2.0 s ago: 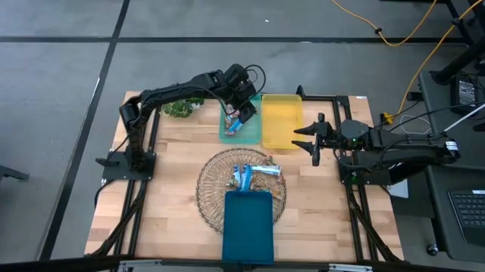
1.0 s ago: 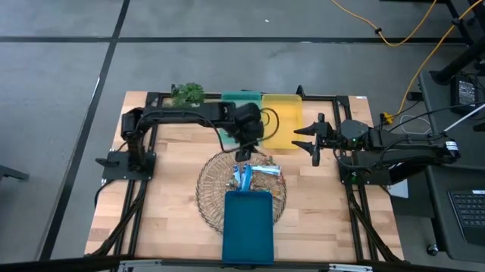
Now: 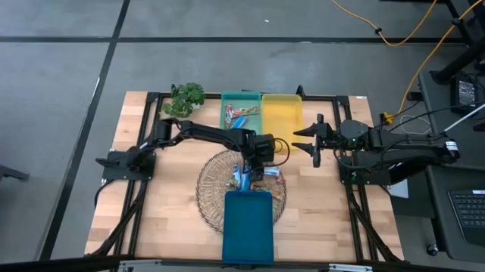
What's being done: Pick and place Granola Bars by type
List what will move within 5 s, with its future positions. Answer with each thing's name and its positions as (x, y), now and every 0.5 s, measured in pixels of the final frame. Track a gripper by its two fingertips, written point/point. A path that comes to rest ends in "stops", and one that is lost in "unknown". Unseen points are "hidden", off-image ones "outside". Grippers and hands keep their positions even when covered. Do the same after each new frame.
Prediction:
white and blue granola bar: (264, 171) (263, 172) (264, 171) (266, 162) (265, 150) (252, 169) (245, 203) (248, 215) (254, 209) (253, 212) (253, 214)
robot's left gripper: (262, 167)/(263, 175) (262, 169)/(262, 174) (263, 172)/(263, 174) (266, 163)/(266, 165) (264, 151)/(265, 154) (252, 164)/(252, 167) (240, 208)/(238, 211) (250, 224)/(248, 227) (253, 205)/(252, 207) (250, 210)/(249, 214) (251, 208)/(248, 215)

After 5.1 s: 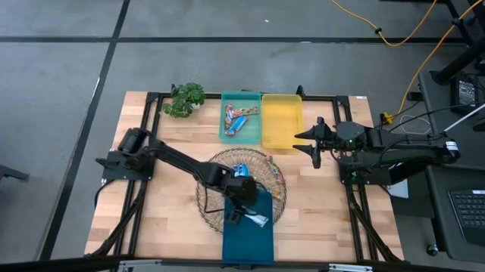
pink and orange granola bar: (276, 171) (276, 171) (276, 171) (276, 171) (276, 171) (276, 171) (276, 170) (277, 168) (278, 166) (281, 157) (291, 142)
robot's left gripper: (253, 205)/(250, 213) (255, 168)/(255, 177) (252, 149)/(256, 157) (247, 133)/(251, 141) (235, 105)/(239, 113) (226, 95)/(230, 104) (226, 107)/(230, 115) (229, 106)/(233, 114) stops
robot's right gripper: (293, 146)/(295, 137) (293, 146)/(295, 137) (293, 146)/(294, 137) (286, 154)/(287, 144) (279, 166)/(282, 156) (275, 174)/(282, 165) (271, 173)/(277, 166) (273, 172)/(276, 168) (277, 169)/(280, 166) (278, 162)/(281, 159) (289, 149)/(291, 145)

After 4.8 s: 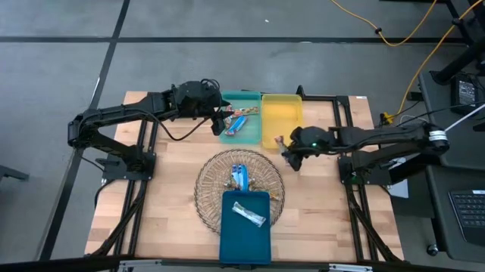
pink and orange granola bar: (284, 150) (301, 131) (315, 106) (305, 95) (291, 100) (283, 115) stops
robot's left gripper: (230, 104)/(234, 112) (230, 102)/(234, 110) (229, 102)/(233, 109) (229, 102)/(233, 109) (229, 101)/(233, 108) (229, 101)/(233, 108) (228, 102)/(232, 109) (230, 128)/(230, 137) (235, 155)/(232, 164) (233, 167)/(228, 176) (237, 169)/(231, 178)
robot's right gripper: (282, 154)/(284, 150) (300, 135)/(302, 130) (315, 110)/(318, 105) (301, 98)/(304, 93) (290, 104)/(293, 100) (282, 110)/(284, 106) (280, 113)/(282, 109) (281, 114)/(284, 110) (292, 116)/(294, 111) (296, 134)/(298, 127) (298, 144)/(303, 134)

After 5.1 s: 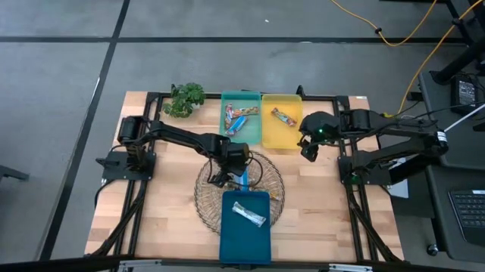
blue granola bar with white end: (236, 177) (236, 177) (236, 177) (235, 177) (235, 171) (235, 166) (234, 162) (236, 168) stops
robot's left gripper: (238, 170)/(232, 179) (237, 172)/(232, 181) (235, 174)/(233, 178) (232, 175)/(231, 176) (233, 169)/(232, 170) (233, 160)/(233, 162) (231, 155)/(230, 157) (234, 164)/(234, 166) stops
robot's right gripper: (298, 144)/(303, 135) (297, 144)/(302, 135) (297, 144)/(302, 135) (297, 144)/(302, 135) (297, 143)/(302, 134) (298, 142)/(303, 132) (298, 139)/(303, 129) (290, 133)/(294, 124) (287, 127)/(291, 118) (281, 118)/(285, 107) (282, 118)/(285, 112)

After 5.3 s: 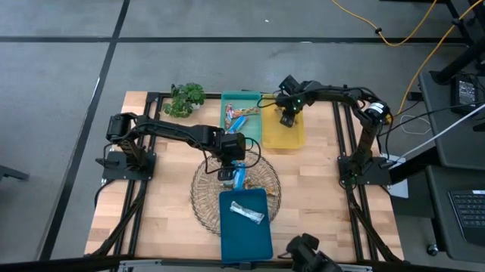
pink and orange granola bar: (285, 116) (280, 97) (276, 79) (259, 92) (248, 107) (245, 119) (246, 122) stops
robot's left gripper: (236, 160)/(235, 169) (236, 160)/(236, 169) (236, 160)/(236, 168) (237, 161)/(236, 169) (237, 163)/(236, 170) (238, 162)/(238, 170) (236, 163)/(236, 170) (234, 166)/(234, 176) (233, 165)/(234, 177) (231, 168)/(232, 178) (231, 170)/(231, 174)
robot's right gripper: (284, 116)/(285, 114) (284, 98)/(285, 96) (272, 81)/(273, 79) (254, 85)/(254, 84) (248, 107)/(248, 106) (244, 114)/(245, 112) (251, 113)/(252, 107) (272, 98)/(274, 92) (293, 109)/(296, 103) (300, 119)/(302, 111) (299, 119)/(301, 112)

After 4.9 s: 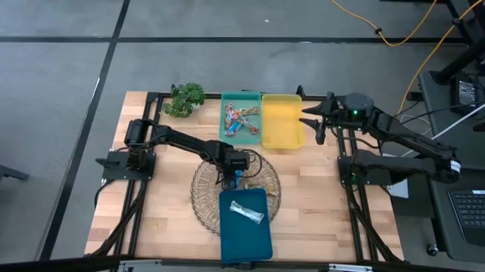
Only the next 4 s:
blue granola bar with white end: (235, 176) (236, 175) (243, 161) (254, 139) (265, 116) (274, 100) (278, 110) (281, 120) (283, 127)
robot's left gripper: (231, 170)/(232, 175) (230, 169)/(230, 172) (236, 156)/(236, 159) (254, 130)/(255, 133) (267, 112)/(267, 115) (275, 106)/(276, 109) (283, 113)/(284, 115) (286, 129)/(286, 131) (283, 136)/(283, 138)

